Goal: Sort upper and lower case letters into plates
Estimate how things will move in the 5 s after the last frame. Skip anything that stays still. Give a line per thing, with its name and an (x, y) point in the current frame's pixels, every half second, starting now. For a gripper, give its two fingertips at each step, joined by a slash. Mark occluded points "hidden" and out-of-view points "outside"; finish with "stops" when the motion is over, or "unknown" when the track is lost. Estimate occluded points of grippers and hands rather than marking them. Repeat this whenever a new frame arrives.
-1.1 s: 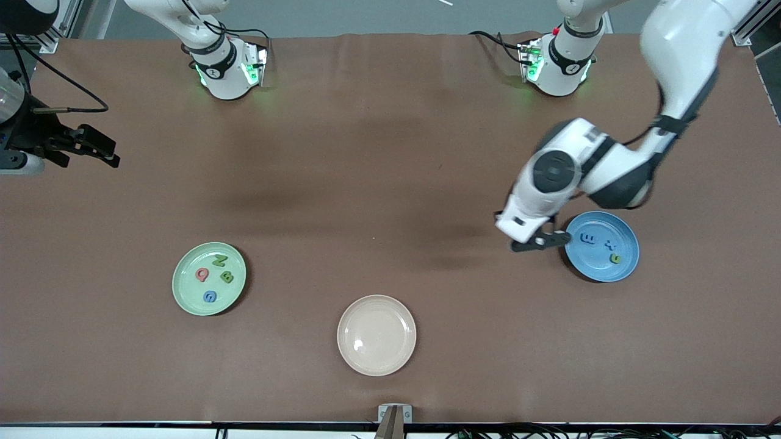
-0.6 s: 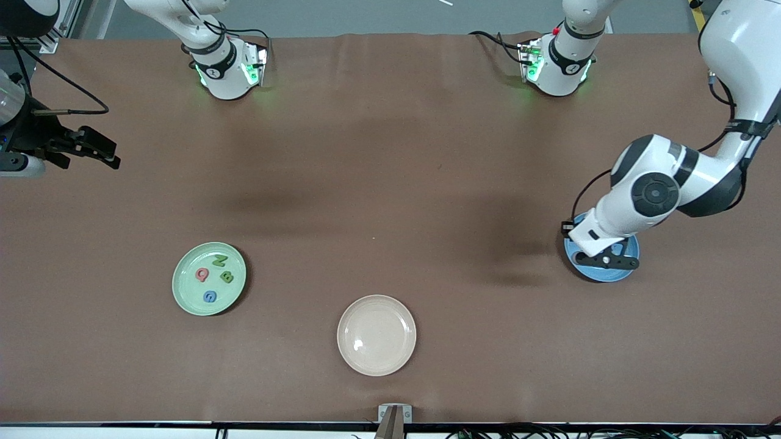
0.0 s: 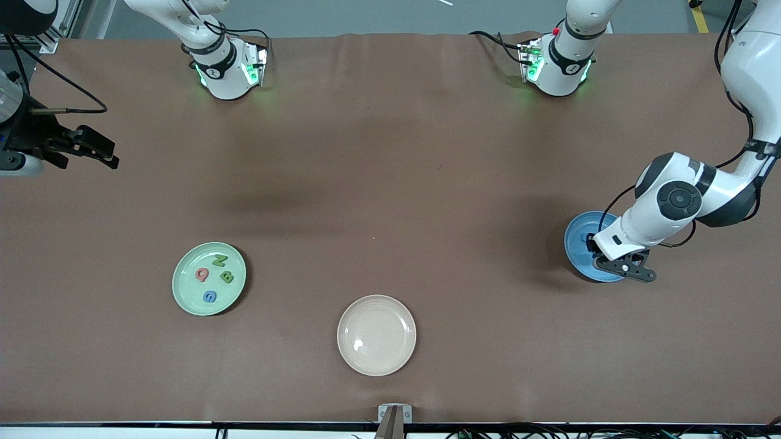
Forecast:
robot's left gripper: (596, 256)/(609, 259) (586, 262)/(599, 266) (589, 263)/(603, 267) (584, 260)/(617, 268) (593, 255)/(632, 263) (600, 255)/(641, 265) (637, 234)/(684, 245) (645, 214)/(695, 223) (665, 201)/(717, 207) (670, 198)/(722, 197) (675, 199)/(723, 187)

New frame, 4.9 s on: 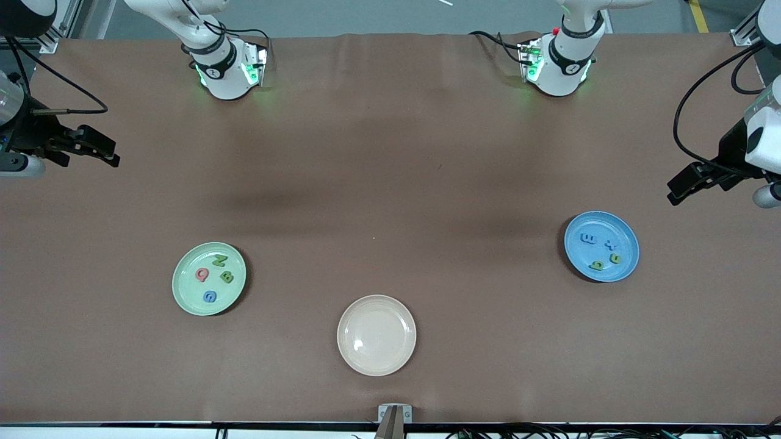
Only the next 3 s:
robot's left gripper: (673, 202)/(719, 188) (685, 191)/(733, 187) (672, 167)/(719, 168) (673, 165)/(721, 168) (679, 166)/(727, 165) (688, 157)/(738, 156) (688, 158)/(738, 157)

